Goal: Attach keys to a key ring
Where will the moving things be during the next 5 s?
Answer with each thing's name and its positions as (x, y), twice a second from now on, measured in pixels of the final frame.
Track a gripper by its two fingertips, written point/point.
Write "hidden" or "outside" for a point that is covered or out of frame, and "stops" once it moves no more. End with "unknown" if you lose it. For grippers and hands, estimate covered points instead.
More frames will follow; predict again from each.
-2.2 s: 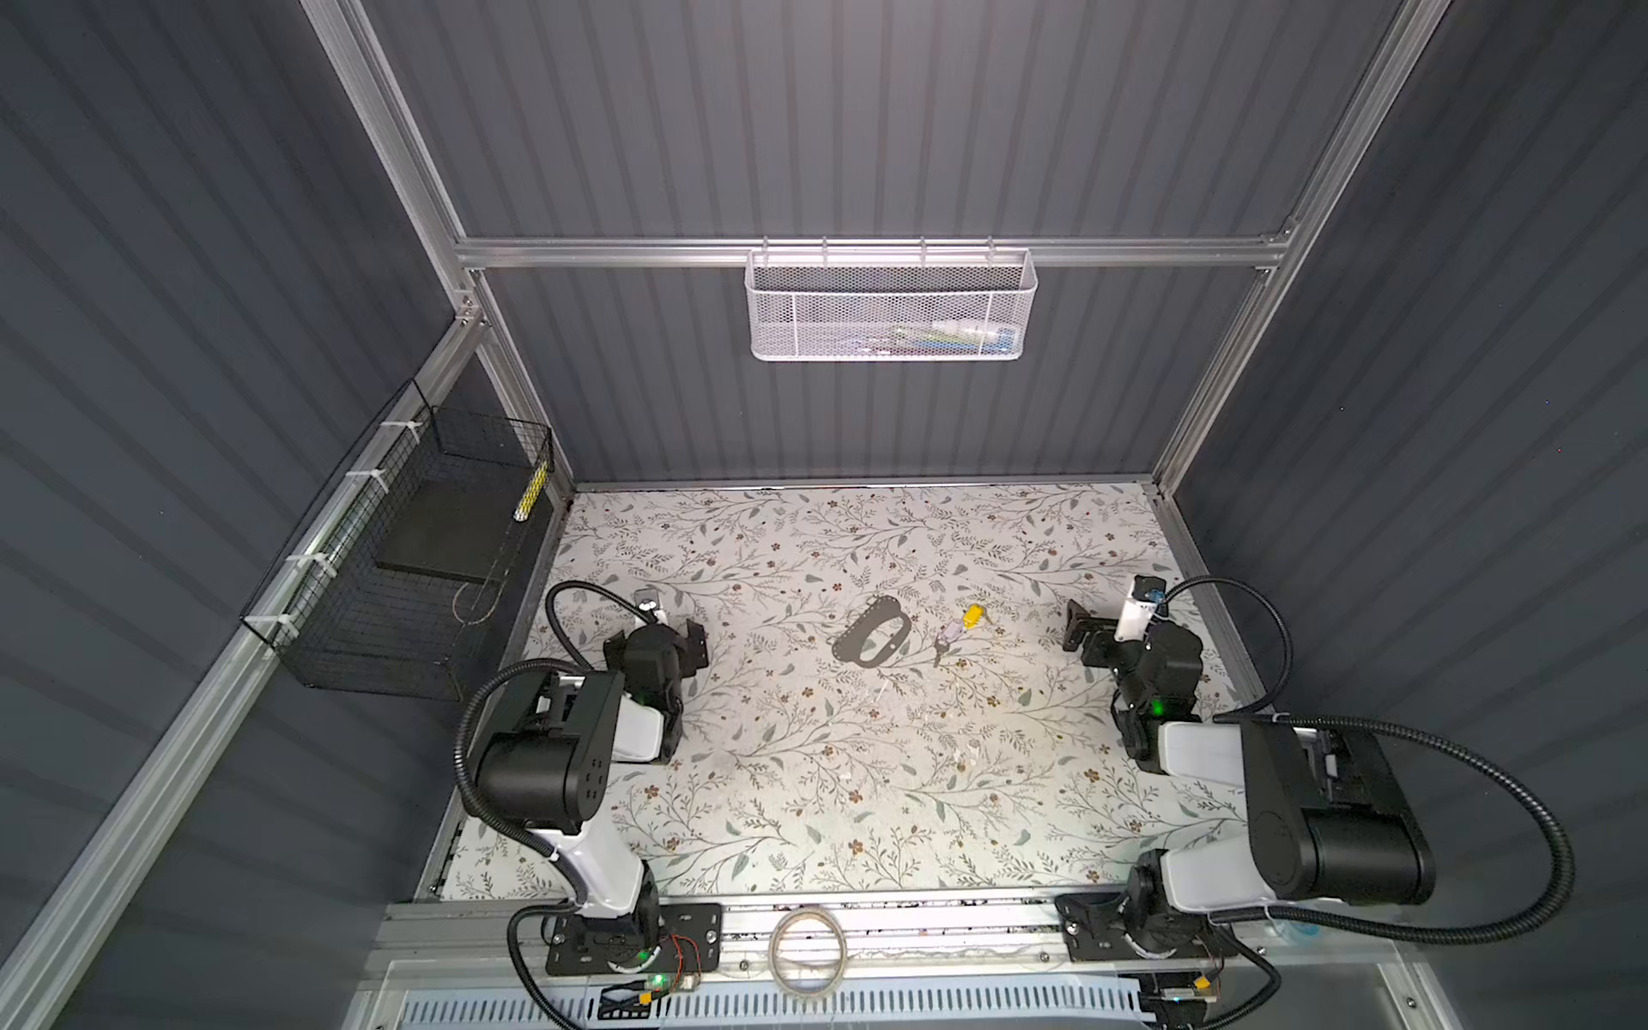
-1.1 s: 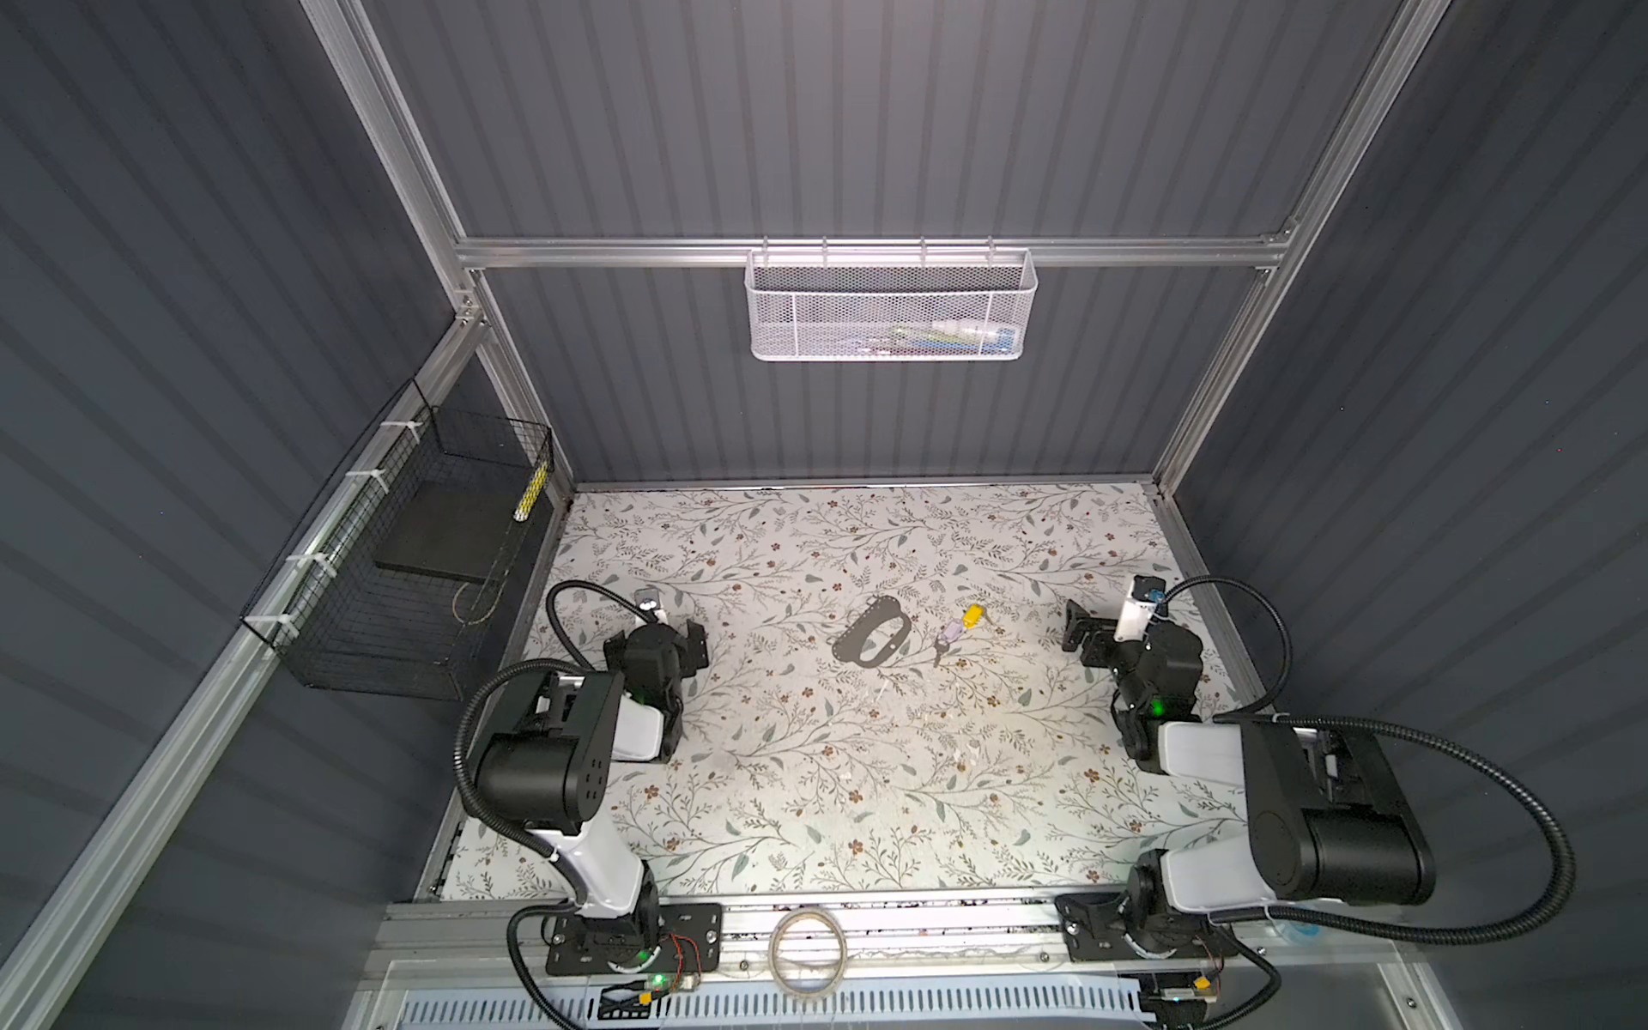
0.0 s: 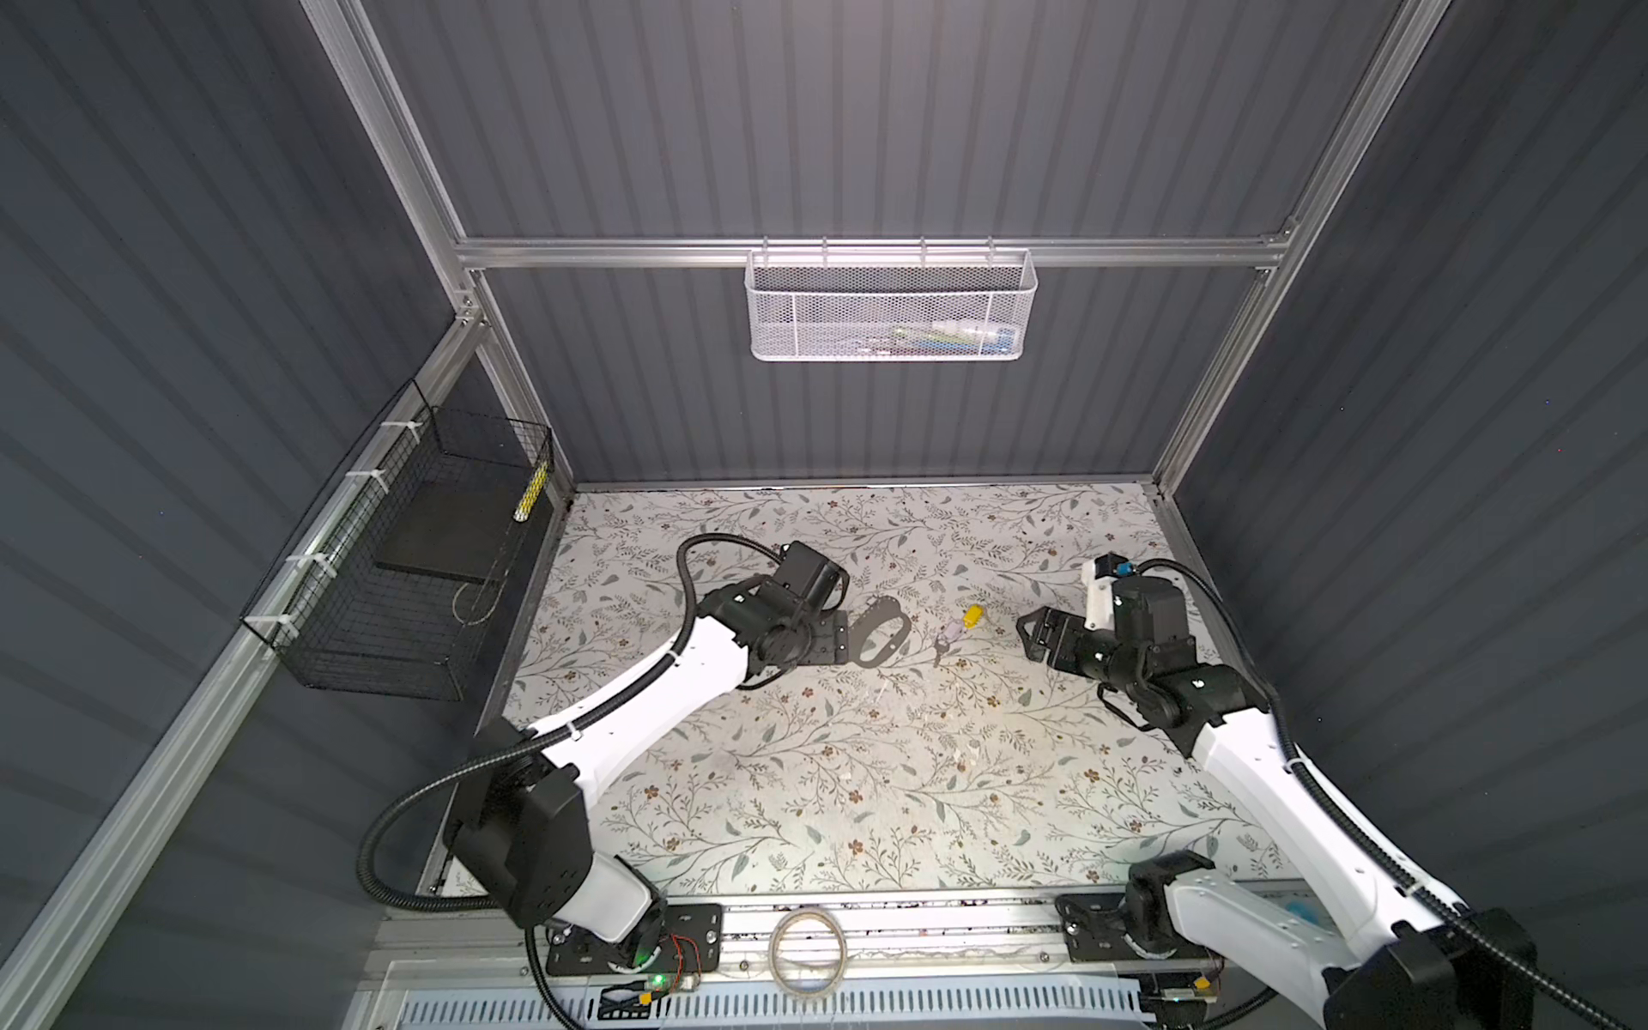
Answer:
robot's left gripper: (780, 641)/(836, 639) (798, 658)/(848, 652) (821, 626)/(864, 620) (830, 606)/(856, 605) (814, 641)/(846, 635) (828, 636)/(857, 627) (827, 645)/(853, 635) (827, 645)/(847, 637) (823, 642)/(838, 635) (828, 636)/(837, 632) (819, 648)/(827, 646)
robot's right gripper: (1021, 623)/(1069, 636) (1019, 636)/(1054, 647) (1020, 643)/(1051, 652) (1020, 647)/(1048, 655) (1018, 651)/(1047, 658) stops

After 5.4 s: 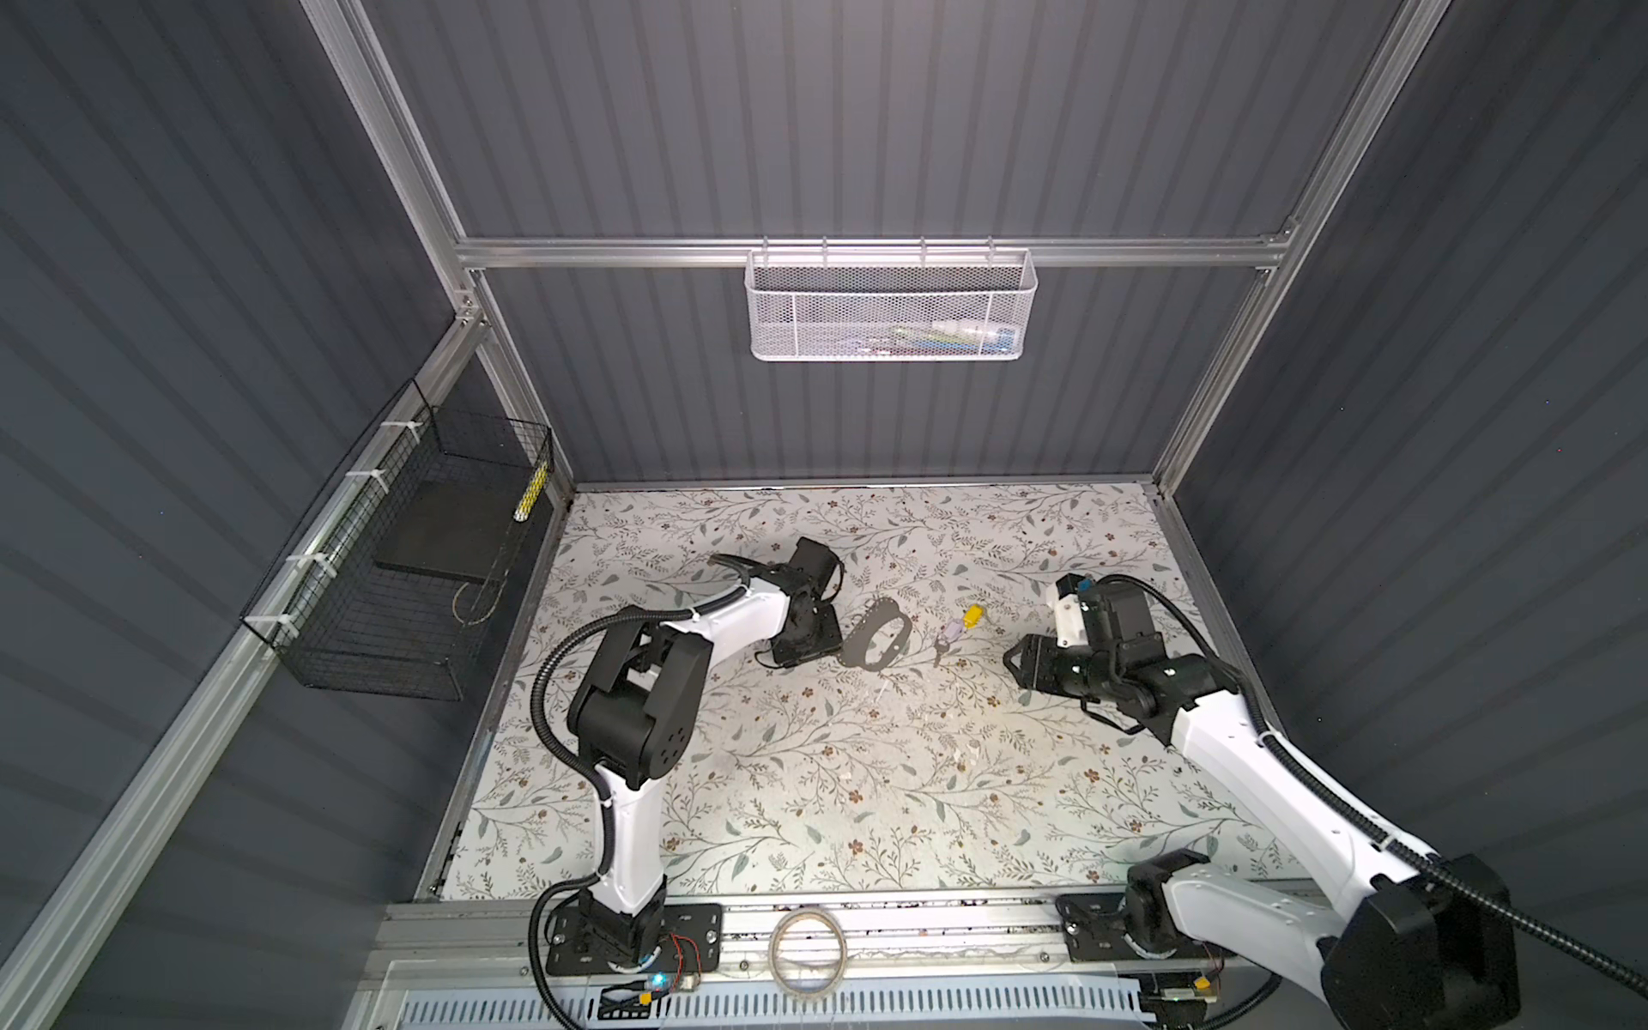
grey metal key ring holder plate: (875, 633) (875, 633) (875, 633) (875, 633) (877, 633) (880, 632) (885, 631) (890, 625) (890, 604) (902, 609) (917, 613)
robot's left gripper: (808, 657)/(834, 649) (820, 633)/(849, 624) (842, 606)/(869, 603) (856, 603)/(878, 604) (862, 604)/(879, 606) (868, 600)/(878, 602) (871, 602)/(873, 603) (864, 595)/(864, 595) (858, 573)/(858, 573) (872, 578)/(873, 578) (881, 583)/(882, 583)
robot's right gripper: (1006, 659)/(1035, 664) (1006, 659)/(1035, 665) (1007, 660)/(1036, 665) (1009, 660)/(1037, 665) (1009, 657)/(1038, 661) (1007, 659)/(1036, 664) (1006, 659)/(1035, 663) (999, 661)/(1027, 664) (951, 633)/(984, 633) (929, 602)/(962, 603) (928, 616)/(962, 614)

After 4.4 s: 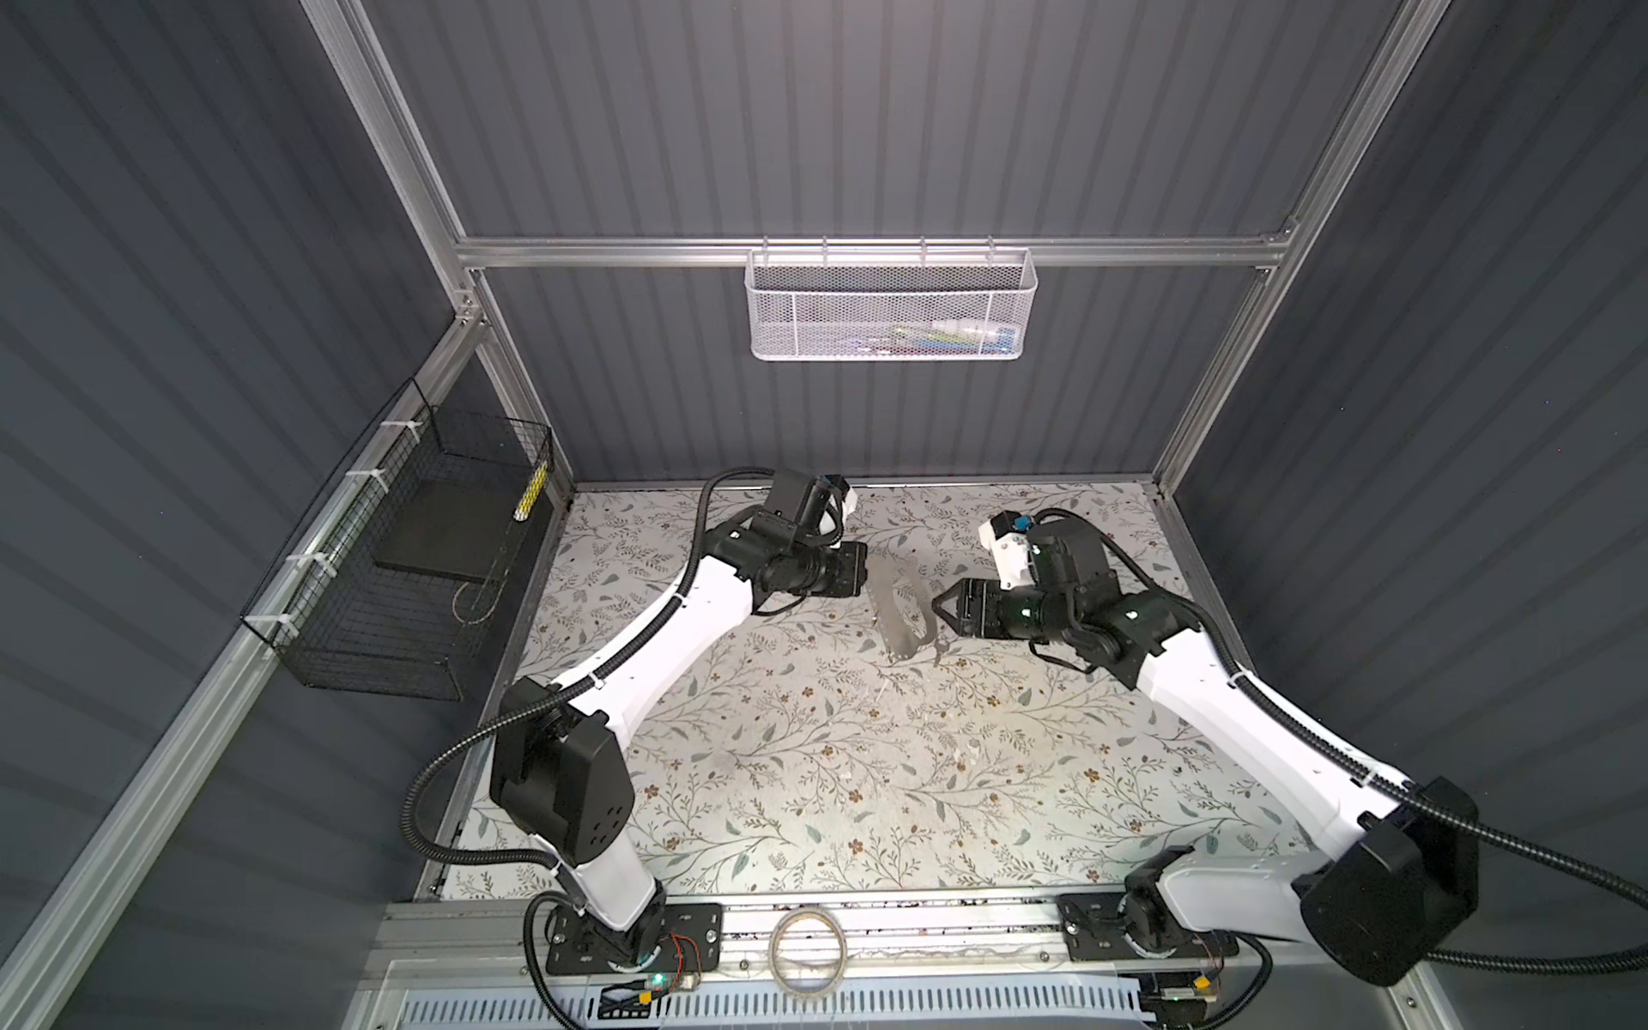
grey metal key ring holder plate: (899, 608) (917, 613) (917, 613) (919, 615) (916, 615) (911, 622) (905, 643) (899, 681) stops
robot's left gripper: (866, 576)/(866, 576) (881, 583)/(881, 583) (883, 580)/(884, 580) (888, 583)/(889, 583) (864, 577)/(893, 579) (846, 579)/(873, 584) (836, 591)/(858, 598) (840, 592)/(864, 599) (830, 638)/(857, 639) stops
robot's right gripper: (934, 606)/(968, 607) (923, 615)/(957, 613) (931, 619)/(962, 617) (936, 616)/(947, 615) (935, 617)/(945, 616) (927, 617)/(935, 616) (924, 603)/(929, 603) (925, 600)/(928, 600) (932, 655)/(959, 656) (931, 678)/(958, 675) (939, 704)/(965, 696)

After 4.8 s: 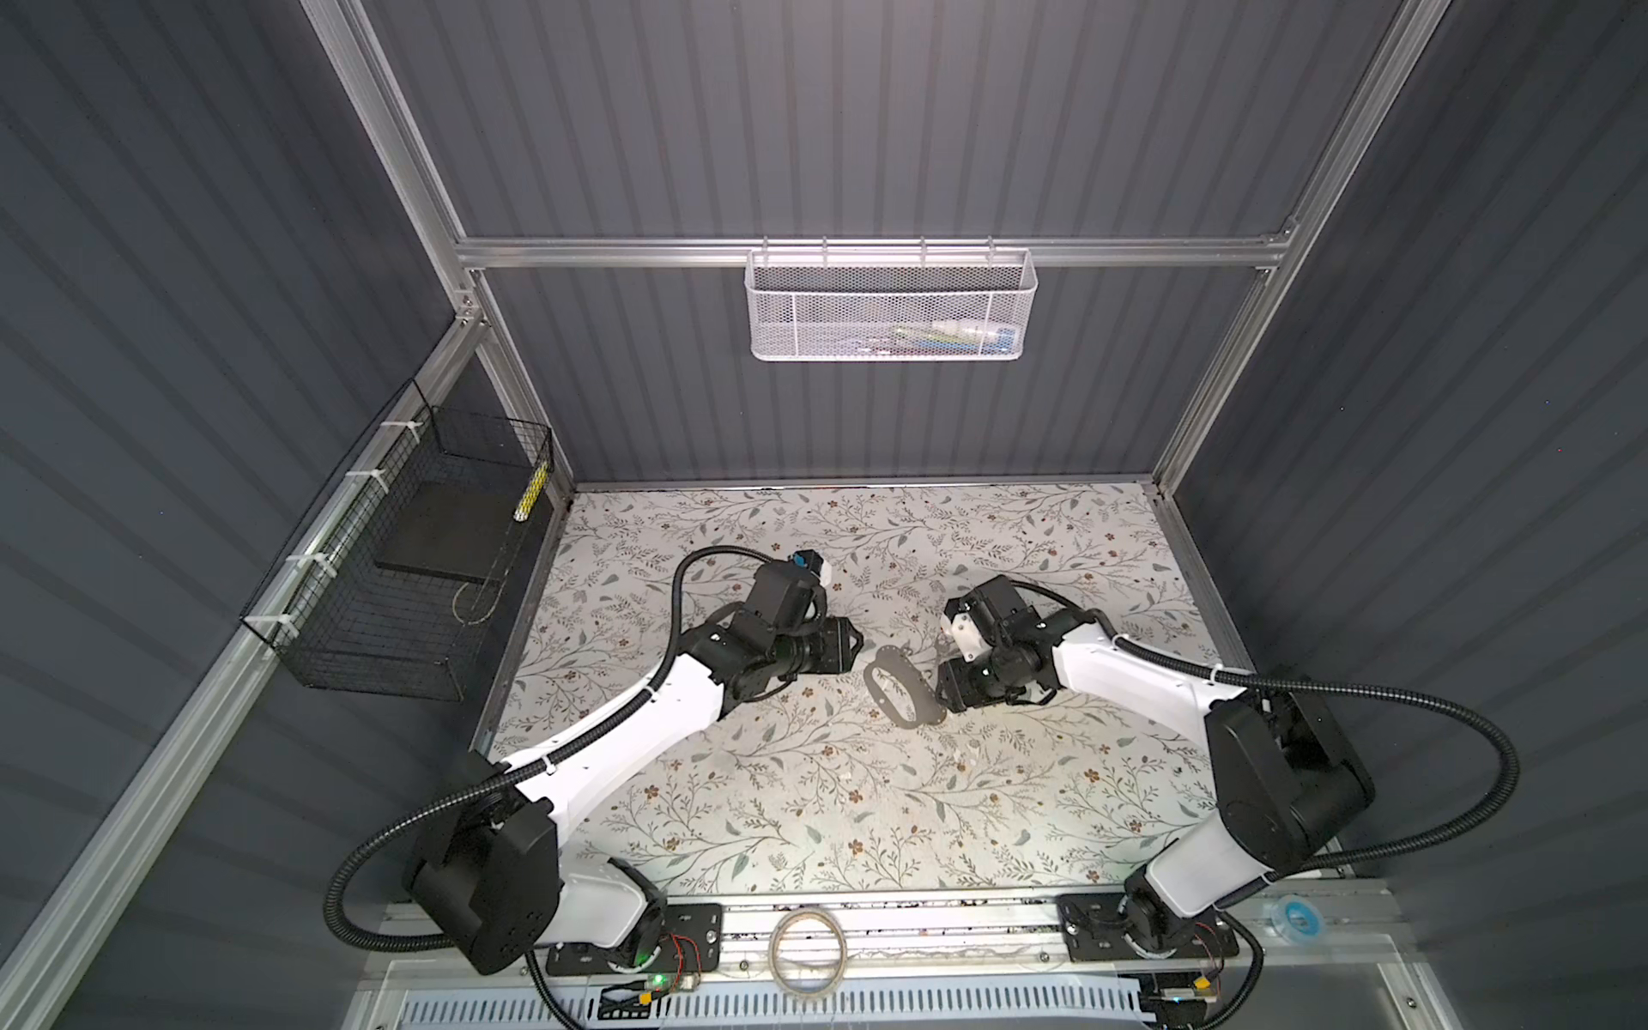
grey metal key ring holder plate: (904, 688) (904, 688) (904, 688) (901, 688) (896, 688) (896, 688) (896, 688) (896, 688) (896, 688) (901, 666) (886, 657)
robot's left gripper: (835, 642)/(862, 642) (838, 637)/(865, 637) (838, 638)/(865, 637) (840, 636)/(867, 636) (840, 636)/(867, 636) (841, 637)/(868, 637) (841, 636)/(868, 636) (841, 636)/(868, 636) (841, 636)/(868, 636) (841, 636)/(868, 636) (861, 603)/(887, 607)
robot's right gripper: (938, 699)/(968, 692) (941, 708)/(965, 700) (941, 704)/(954, 698) (939, 706)/(945, 702) (927, 710)/(940, 702) (932, 709)/(943, 703) (930, 712)/(943, 705) (936, 714)/(942, 710) (935, 717)/(943, 713) (941, 711)/(941, 711) (914, 633)/(914, 633)

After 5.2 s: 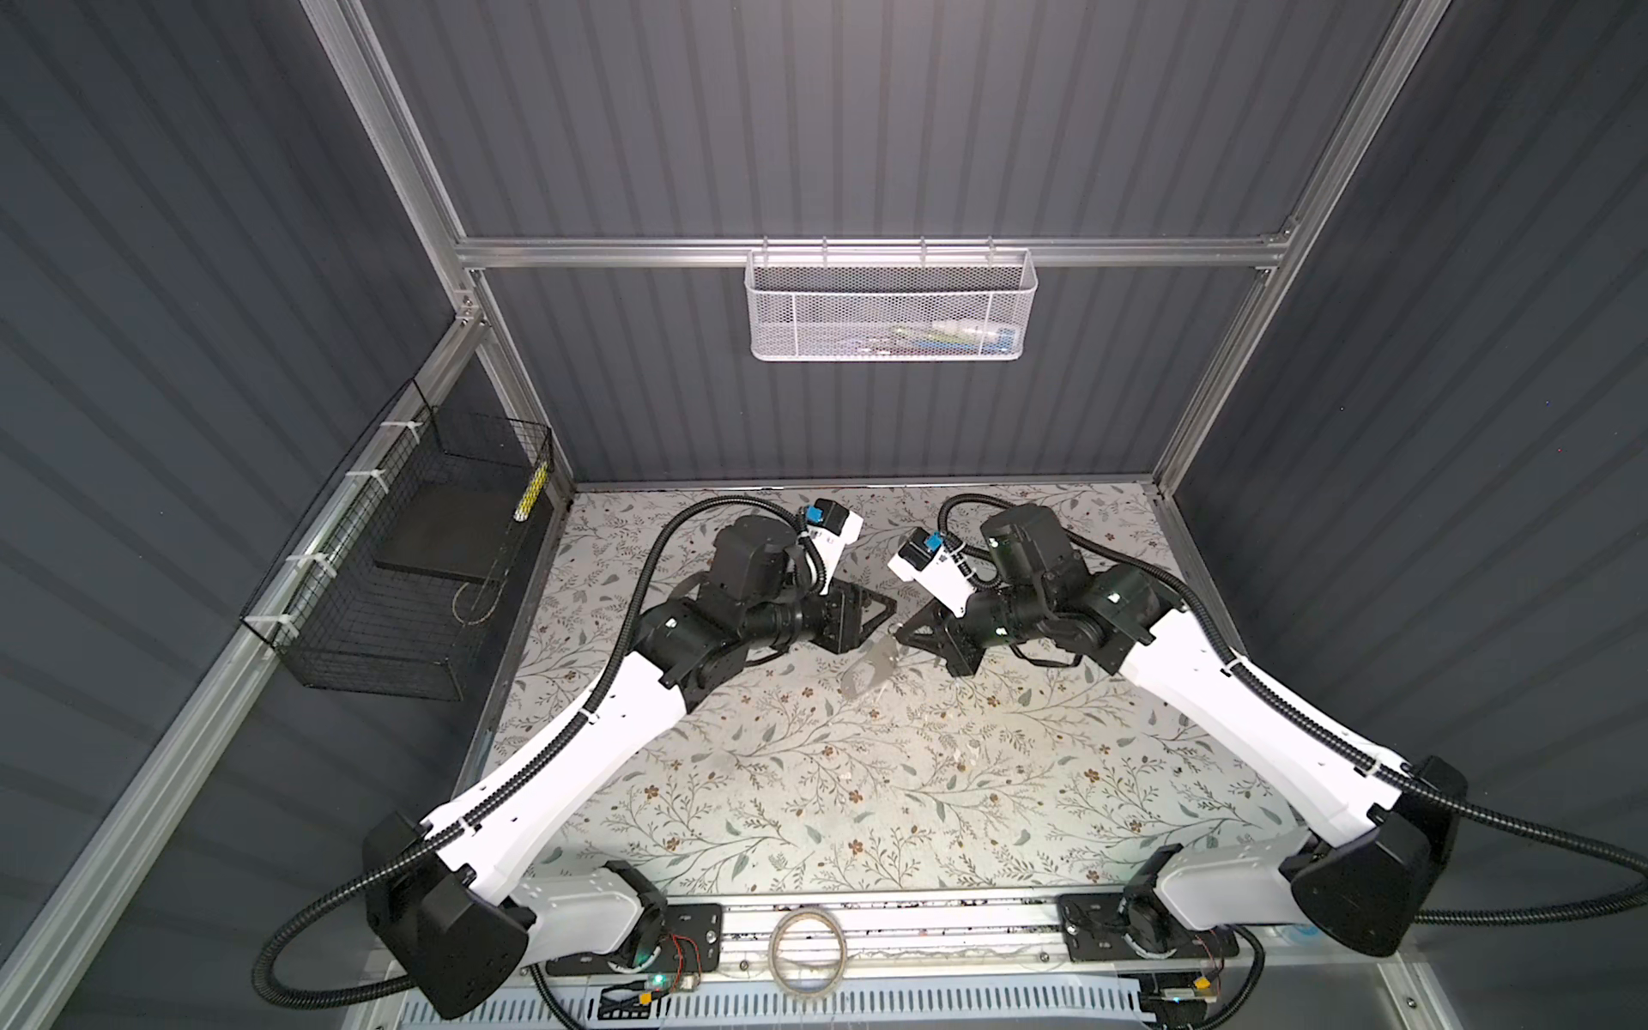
grey metal key ring holder plate: (873, 662) (885, 657) (872, 608) (875, 612) (875, 617) (882, 663) (888, 671) (887, 670) (882, 662) (885, 655) (887, 650)
robot's left gripper: (873, 600)/(895, 608) (888, 608)/(900, 616) (892, 614)/(900, 620) (890, 619)/(899, 625) (891, 620)/(897, 625) (891, 620)/(897, 625) (895, 625)/(896, 626) (888, 627)/(889, 627) (884, 622)/(884, 622) (883, 610)/(883, 610) (883, 599)/(883, 599)
robot's right gripper: (899, 637)/(899, 637) (889, 642)/(889, 641) (887, 645)/(887, 644) (889, 642)/(889, 642) (891, 638)/(891, 638) (892, 639)/(892, 639) (893, 639)/(893, 639) (892, 629)/(895, 618) (902, 617)/(908, 604) stops

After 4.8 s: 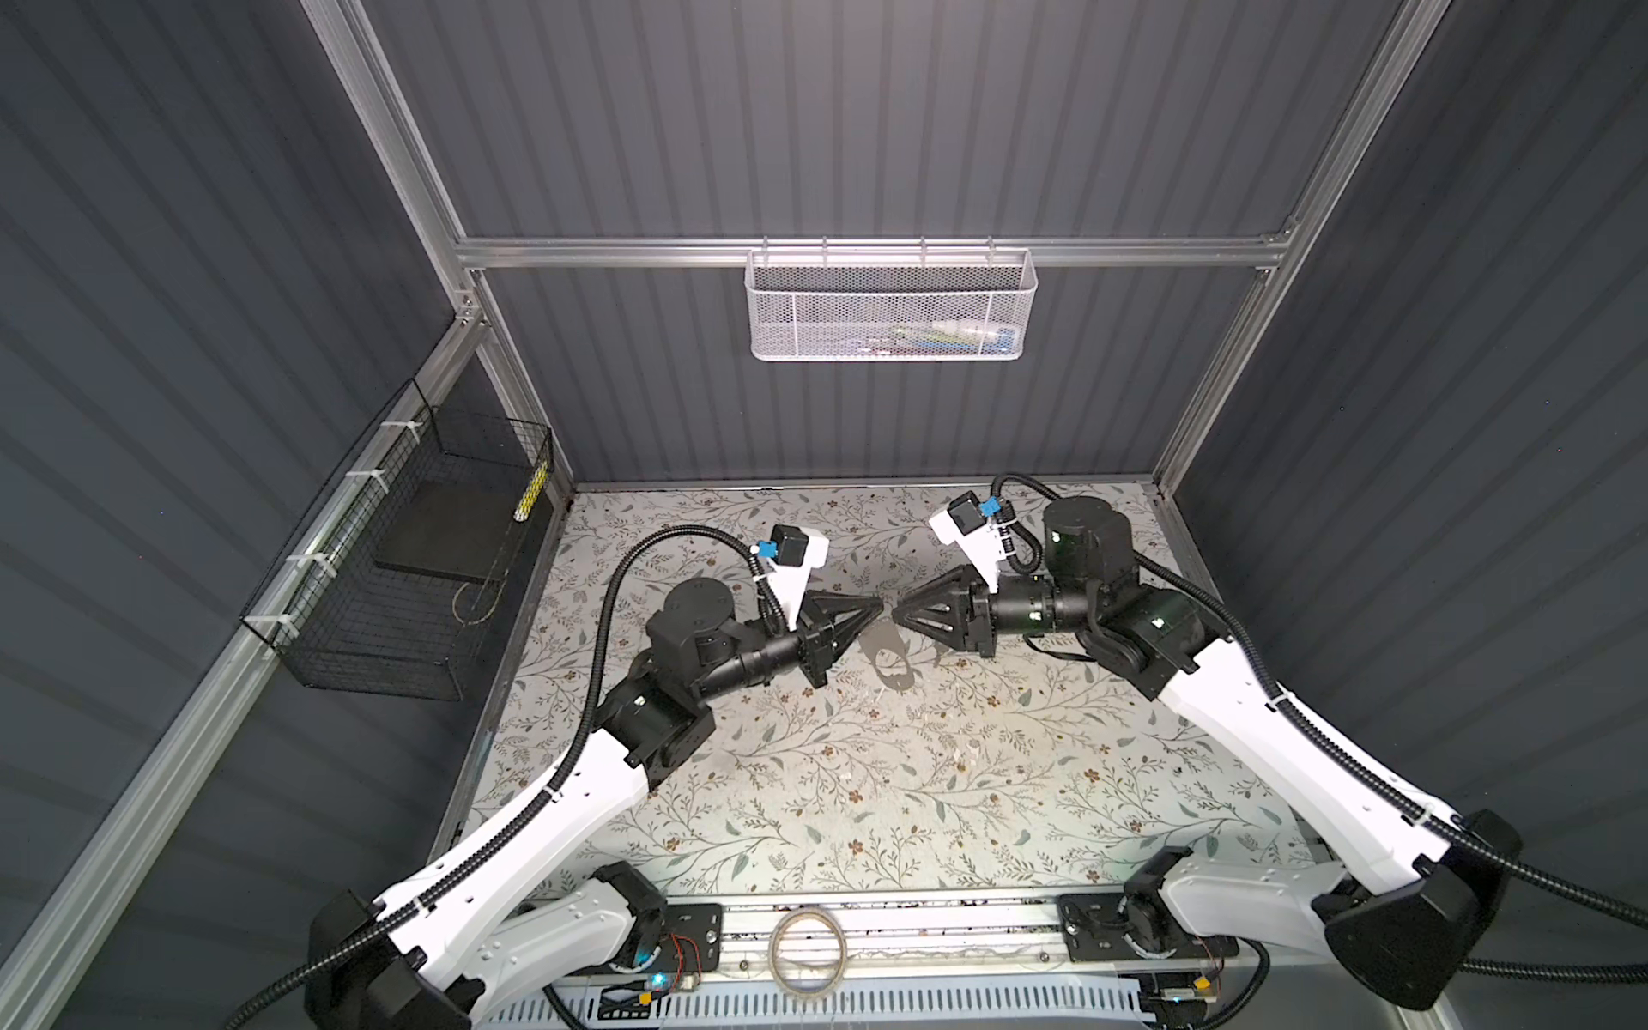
robot's left gripper: (882, 605)/(882, 605) (883, 597)/(883, 597) (885, 598)/(885, 598) (885, 598)/(885, 598) (877, 592)/(889, 603) (890, 608)/(901, 619) (894, 620)/(901, 628) (895, 621)/(901, 627) (901, 623)/(902, 623) (880, 614)/(880, 615) (839, 605)/(839, 605)
robot's right gripper: (893, 616)/(898, 606) (889, 612)/(893, 603) (888, 609)/(891, 602) (890, 606)/(890, 606) (901, 612)/(901, 612) (904, 626)/(904, 626) (905, 626)/(905, 625) (905, 626)/(905, 626) (906, 624)/(906, 623) (928, 598)/(939, 580) (951, 585)/(980, 582)

